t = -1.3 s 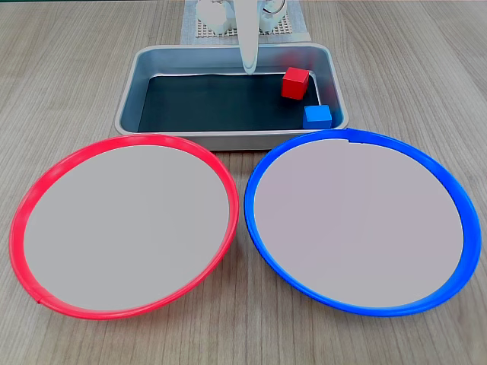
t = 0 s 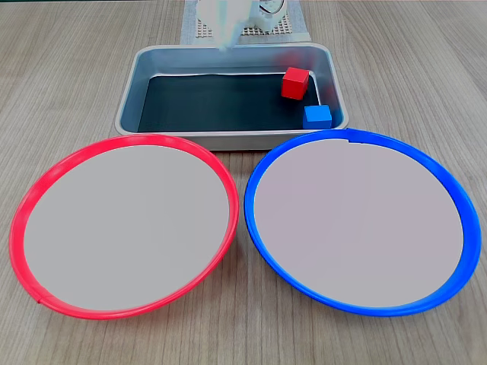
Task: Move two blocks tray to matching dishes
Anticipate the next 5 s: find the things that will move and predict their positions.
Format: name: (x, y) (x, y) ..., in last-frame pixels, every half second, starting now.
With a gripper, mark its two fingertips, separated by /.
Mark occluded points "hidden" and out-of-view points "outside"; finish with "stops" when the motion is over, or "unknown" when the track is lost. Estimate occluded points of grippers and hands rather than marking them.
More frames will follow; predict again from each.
red block: (295, 84) (293, 83) (283, 82) (181, 122) (150, 205) (145, 260) stops
blue block: (317, 119) (317, 119) (317, 119) (317, 119) (317, 119) (317, 119) (317, 119) (317, 119) (315, 116) (336, 97) (347, 224)
white robot gripper: (223, 51)/(230, 46) (250, 70)/(285, 72) (265, 83)/(297, 86) (165, 123)/(198, 132) (137, 139)/(163, 144) (184, 122)/(203, 124) (272, 92)/(290, 102) (298, 102)/(315, 120) (303, 109)/(317, 126) (321, 93)/(336, 111) (324, 151)/(386, 177)

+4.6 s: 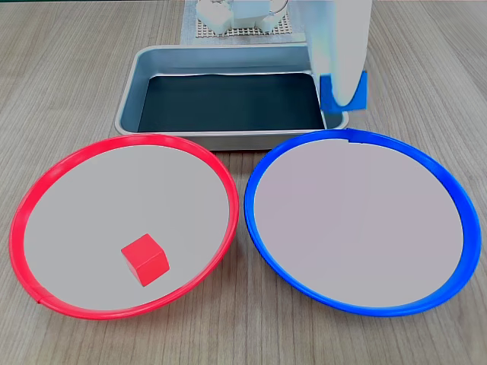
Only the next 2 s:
blue block: (343, 91) (348, 258) stops
white robot gripper: (327, 87)/(343, 106) (323, 167)/(397, 195) outside outside (241, 75)/(241, 69)

